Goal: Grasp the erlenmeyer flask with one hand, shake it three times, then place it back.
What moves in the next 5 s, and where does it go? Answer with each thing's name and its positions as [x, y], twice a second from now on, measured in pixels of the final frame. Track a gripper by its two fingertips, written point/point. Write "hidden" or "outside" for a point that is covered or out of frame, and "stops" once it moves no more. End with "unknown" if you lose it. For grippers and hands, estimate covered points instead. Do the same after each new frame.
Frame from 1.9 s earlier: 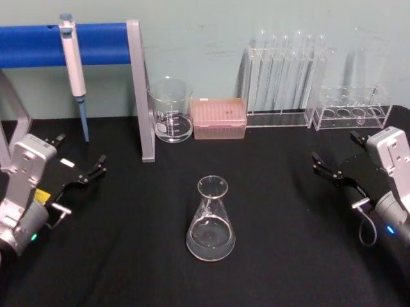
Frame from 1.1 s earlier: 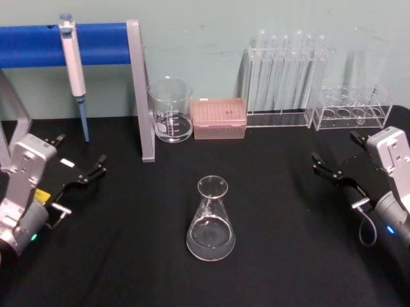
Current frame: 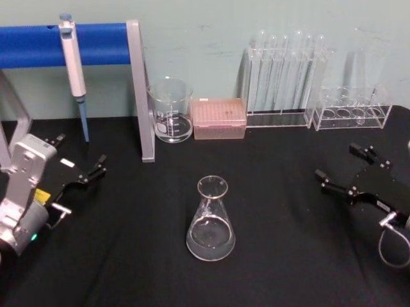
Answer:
robot's right gripper: [321, 175]/[354, 149] [299, 189]/[328, 160] [267, 206]/[291, 171] [246, 220]/[266, 181] [228, 222]/[244, 182] [216, 219]/[232, 180] [209, 215]/[224, 177] [203, 213]/[217, 175] stops

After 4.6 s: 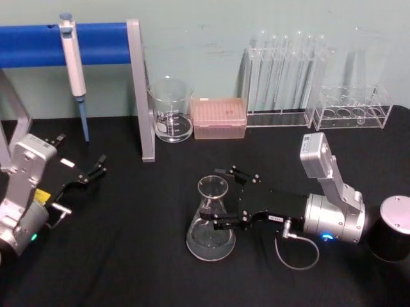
glass erlenmeyer flask: [211, 221] [211, 220] [212, 219] [212, 218] [213, 218] [212, 210] [221, 173] [232, 138] [230, 135] [202, 154] [186, 164]
robot's right gripper: [204, 211]/[218, 174] [203, 212]/[218, 174] [204, 208]/[216, 177] [207, 201]/[213, 184] [207, 201]/[213, 184] [208, 196]/[215, 178] [218, 154]/[227, 138] [232, 112]/[245, 98] [231, 112]/[244, 97] [196, 133]/[207, 115] [174, 148]/[183, 128]

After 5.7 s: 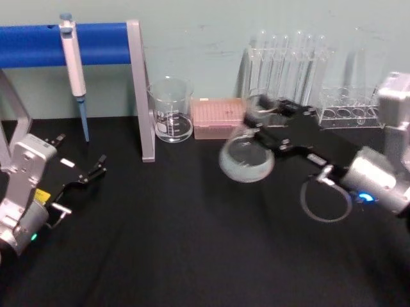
glass erlenmeyer flask: [250, 138] [307, 129] [274, 138] [211, 161] [187, 169] [230, 154] [300, 129] [313, 130] [258, 147] [209, 177] [207, 178]
robot's right gripper: [250, 116]/[264, 101] [309, 106]/[325, 95] [271, 116]/[285, 103] [197, 142]/[207, 125] [174, 154]/[183, 135] [221, 123]/[233, 108] [302, 106]/[317, 94] [313, 108]/[329, 97] [256, 124]/[268, 111] [205, 153]/[215, 137] [199, 157]/[208, 141]

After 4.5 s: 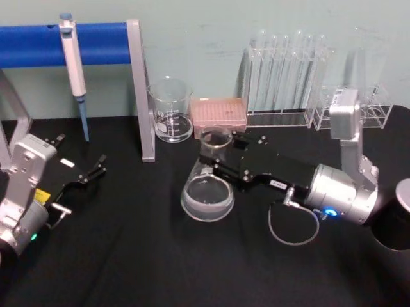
glass erlenmeyer flask: [209, 177] [207, 178] [208, 181] [214, 187] [217, 194] [217, 203] [217, 210] [217, 212] [218, 215] stops
robot's right gripper: [205, 153]/[215, 137] [199, 157]/[208, 141] [201, 157]/[211, 140] [209, 164]/[218, 148] [210, 176]/[219, 160] [209, 186]/[217, 170] [210, 190]/[217, 174] [210, 193]/[218, 177] [211, 195]/[219, 180] [213, 198]/[220, 182] [214, 198]/[221, 182]

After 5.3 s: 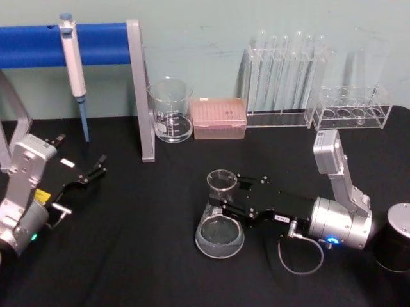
robot's right gripper: [214, 197]/[222, 182] [214, 197]/[222, 182] [212, 202]/[223, 180] [210, 208]/[227, 175] [210, 207]/[227, 174] [212, 214]/[228, 180] [234, 216]/[251, 184] [279, 180]/[303, 154] [286, 136]/[319, 119] [291, 150]/[324, 138] [289, 156]/[322, 144]

